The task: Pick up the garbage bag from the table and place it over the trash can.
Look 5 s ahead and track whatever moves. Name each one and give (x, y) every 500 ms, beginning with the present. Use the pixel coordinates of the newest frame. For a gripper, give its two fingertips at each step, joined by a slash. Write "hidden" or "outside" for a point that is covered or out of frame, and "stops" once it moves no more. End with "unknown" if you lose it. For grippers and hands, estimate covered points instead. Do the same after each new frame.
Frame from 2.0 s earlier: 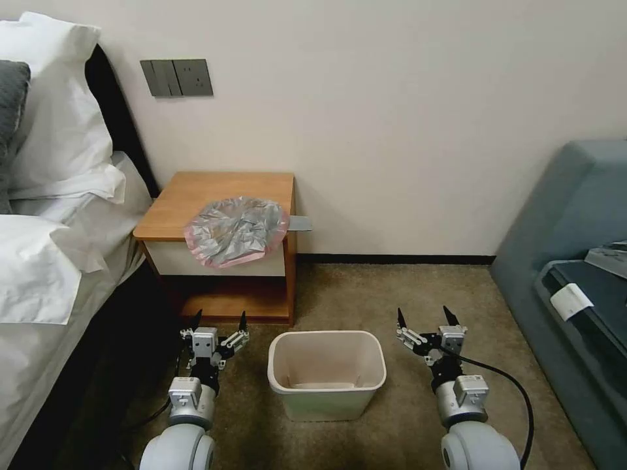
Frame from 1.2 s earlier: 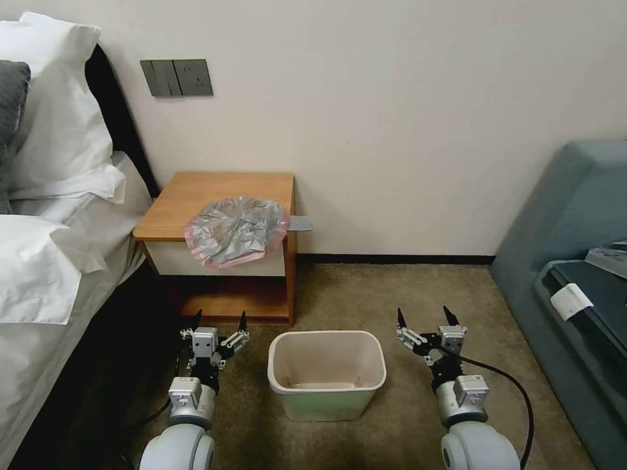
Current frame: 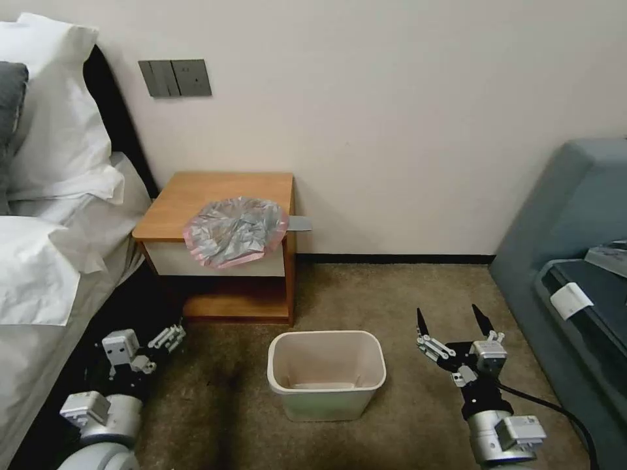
gray garbage bag with pink rim: (238, 231) (238, 231) (238, 231) (238, 231) (238, 231) (239, 232) (239, 233) (240, 234) (245, 270) (263, 352) (281, 364)
robot's left gripper: (135, 312)/(184, 305) (163, 299)/(206, 294) (158, 287)/(206, 284) (139, 294)/(188, 287) (142, 307)/(191, 299) (141, 304)/(189, 296) (142, 306)/(189, 298) (136, 309)/(185, 300) (102, 306)/(152, 291) (110, 308)/(158, 294) (120, 309)/(168, 296)
robot's right gripper: (474, 307)/(420, 310) (447, 286)/(397, 299) (416, 256)/(373, 278) (335, 236)/(316, 271) (307, 207)/(301, 241) (301, 207)/(297, 231) (298, 220)/(297, 227) (299, 224)/(299, 224) (310, 256)/(310, 256) (326, 326)/(326, 327) (339, 345)/(339, 345)

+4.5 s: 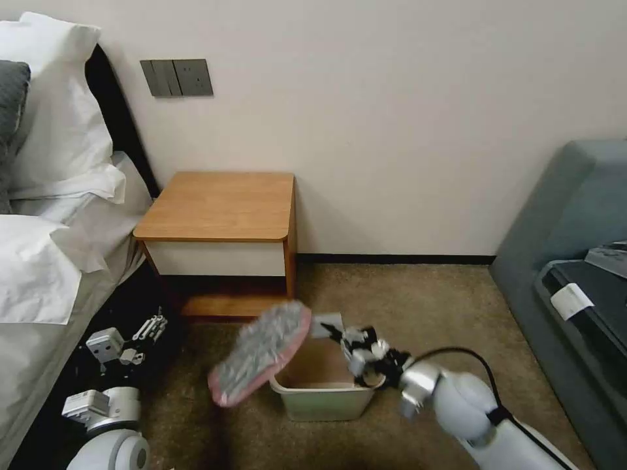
gray garbage bag with pink rim: (263, 352) (281, 364) (300, 376) (311, 386) (292, 385) (285, 383) (286, 383) stops
robot's left gripper: (110, 308)/(158, 294) (120, 309)/(168, 296) (137, 312)/(184, 301) (183, 315)/(227, 313) (189, 323)/(233, 321) (207, 330)/(250, 331) (220, 335)/(262, 334) (240, 349)/(278, 348) (254, 353)/(289, 349) (243, 349)/(279, 347) (240, 357)/(277, 359)
robot's right gripper: (326, 326)/(326, 327) (339, 345)/(339, 345) (355, 339)/(351, 356) (391, 311)/(377, 352) (368, 315)/(355, 358) (392, 310)/(377, 352) (397, 307)/(378, 353) (393, 320)/(373, 368) (392, 320)/(371, 367) stops

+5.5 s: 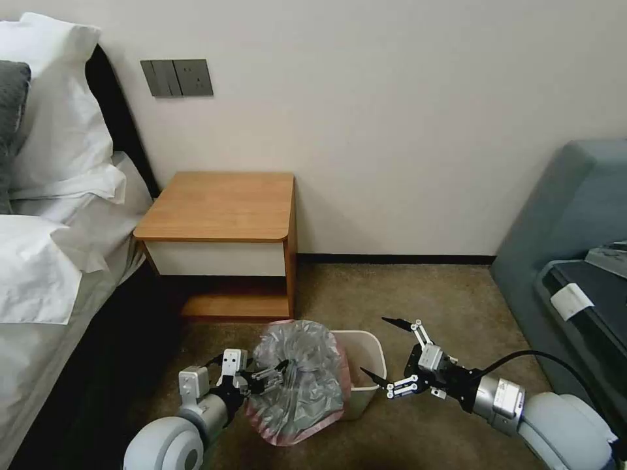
gray garbage bag with pink rim: (298, 381) (297, 379) (289, 382) (281, 385) (277, 371) (275, 353) (274, 342) (273, 339) (274, 340) (279, 340) (300, 333)
pale plastic trash can: (326, 374) (326, 374) (322, 379) (318, 384) (314, 369) (309, 350) (308, 339) (308, 335) (310, 337) stops
robot's left gripper: (253, 357)/(289, 358) (255, 352)/(285, 352) (274, 353)/(283, 353) (272, 368)/(274, 368) (248, 325)/(251, 326) (252, 318)/(254, 318) (256, 311)/(259, 311) (253, 309)/(255, 310) (254, 311)/(257, 311) stops
robot's right gripper: (385, 319)/(364, 367) (383, 321)/(362, 369) (380, 324)/(359, 374) (377, 325)/(357, 375) (365, 296)/(324, 329) (334, 319)/(295, 336) (337, 324)/(300, 329) (319, 323)/(298, 327) (305, 325)/(304, 325) (309, 312)/(309, 312) (338, 292)/(338, 292)

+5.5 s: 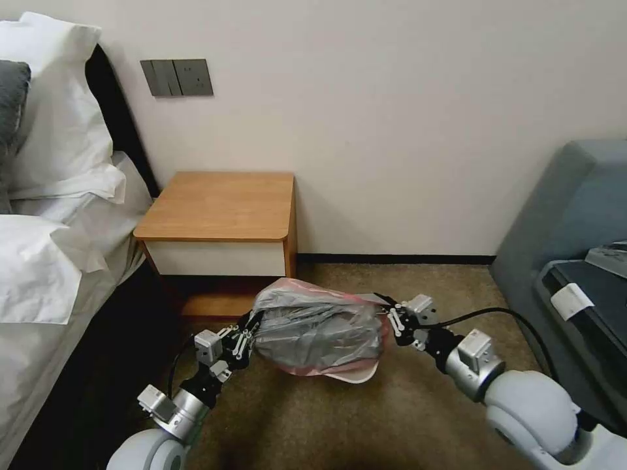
gray garbage bag with pink rim: (320, 327) (309, 320) (298, 313) (291, 313) (291, 309) (293, 305) (292, 303) (297, 305) (295, 305) (291, 306) (288, 306)
pale plastic trash can: (319, 338) (310, 328) (300, 317) (293, 316) (293, 312) (294, 308) (294, 305) (298, 308) (297, 310) (292, 310) (289, 309)
robot's left gripper: (257, 305)/(260, 305) (253, 298)/(256, 298) (247, 300)/(250, 300) (232, 305)/(234, 305) (233, 299)/(235, 299) (234, 295)/(236, 295) (233, 290)/(235, 290) (236, 293)/(238, 293) (235, 294)/(237, 294) (228, 293)/(231, 293) (226, 292)/(228, 292)
robot's right gripper: (377, 295)/(377, 295) (384, 302)/(379, 308) (405, 289)/(385, 315) (414, 264)/(374, 304) (353, 312)/(312, 322) (339, 333)/(301, 323) (336, 335)/(299, 322) (333, 331)/(303, 323) (322, 323)/(313, 321) (317, 328)/(316, 328) (323, 342)/(322, 342)

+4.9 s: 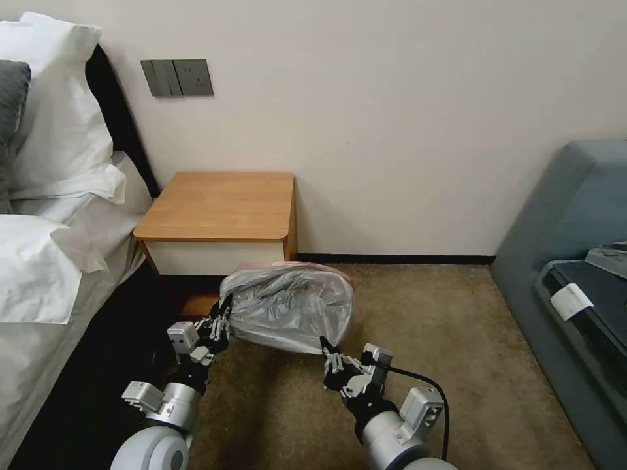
gray garbage bag with pink rim: (288, 306) (286, 304) (282, 303) (278, 298) (278, 297) (281, 300) (284, 300) (286, 300) (289, 300) (299, 301) (309, 302)
pale plastic trash can: (289, 309) (287, 307) (283, 305) (278, 300) (278, 299) (281, 302) (284, 303) (286, 303) (289, 303) (299, 304) (309, 305)
robot's left gripper: (226, 292)/(229, 292) (223, 293)/(225, 292) (220, 296)/(222, 295) (215, 298)/(216, 297) (218, 298)/(219, 297) (221, 299)/(222, 298) (222, 300)/(223, 299) (223, 300)/(224, 299) (232, 303)/(233, 302) (243, 304)/(244, 303) (248, 302)/(249, 302)
robot's right gripper: (319, 342)/(319, 342) (335, 341)/(335, 341) (355, 357)/(339, 362) (393, 299)/(362, 300) (363, 280)/(351, 273) (351, 284)/(338, 280) (345, 280)/(334, 277) (341, 276)/(339, 275) (346, 272)/(346, 272) (354, 275)/(354, 275) (368, 283)/(368, 283)

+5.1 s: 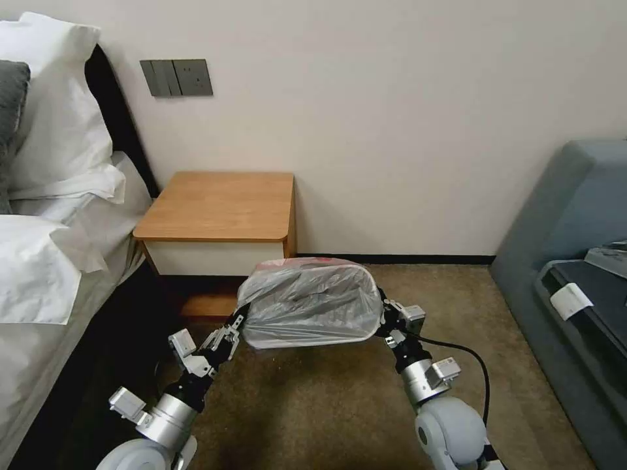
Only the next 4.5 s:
gray garbage bag with pink rim: (311, 303) (315, 307) (312, 307) (272, 293) (287, 315) (296, 323) (297, 324) (299, 326) (307, 328) (298, 322)
pale plastic trash can: (311, 305) (315, 309) (312, 308) (272, 294) (288, 316) (297, 326) (298, 327) (300, 328) (308, 329) (299, 324)
robot's left gripper: (249, 302)/(250, 302) (251, 303)/(253, 302) (246, 298)/(247, 298) (211, 297)/(212, 296) (232, 310)/(234, 310) (243, 310)/(245, 310) (245, 309)/(247, 309) (244, 310)/(247, 310) (259, 314)/(261, 314) (243, 314)/(245, 314)
robot's right gripper: (370, 283)/(369, 283) (378, 286)/(378, 286) (390, 293)/(386, 296) (419, 285)/(392, 301) (383, 255)/(335, 284) (318, 285)/(299, 309) (307, 314)/(307, 314) (285, 324)/(285, 324) (285, 321)/(285, 321) (293, 303)/(293, 304)

